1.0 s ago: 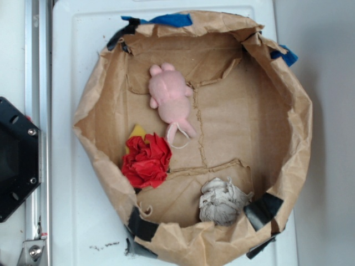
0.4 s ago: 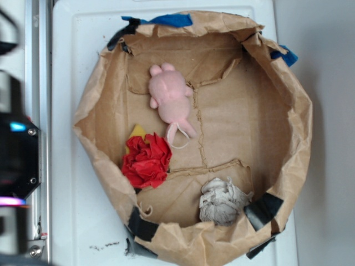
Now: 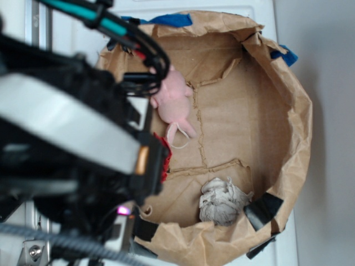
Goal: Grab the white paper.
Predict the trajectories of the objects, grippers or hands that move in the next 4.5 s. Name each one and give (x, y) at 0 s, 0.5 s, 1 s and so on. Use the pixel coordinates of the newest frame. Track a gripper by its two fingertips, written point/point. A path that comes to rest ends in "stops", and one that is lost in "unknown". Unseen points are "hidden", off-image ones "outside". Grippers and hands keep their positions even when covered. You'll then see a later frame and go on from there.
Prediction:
crumpled white paper: (224, 202) (224, 202) (224, 202) (224, 202) (224, 202) (225, 205) (230, 207) (233, 204) (231, 202) (225, 179)
robot's right gripper: (139, 135)/(126, 218) (176, 121)/(159, 190) (185, 120)/(169, 184) (202, 114)/(190, 169) (205, 138)/(190, 188) (216, 166)/(200, 214) (237, 180)/(218, 227) (244, 182)/(231, 219) (236, 187)/(229, 207) (207, 157)/(203, 172)

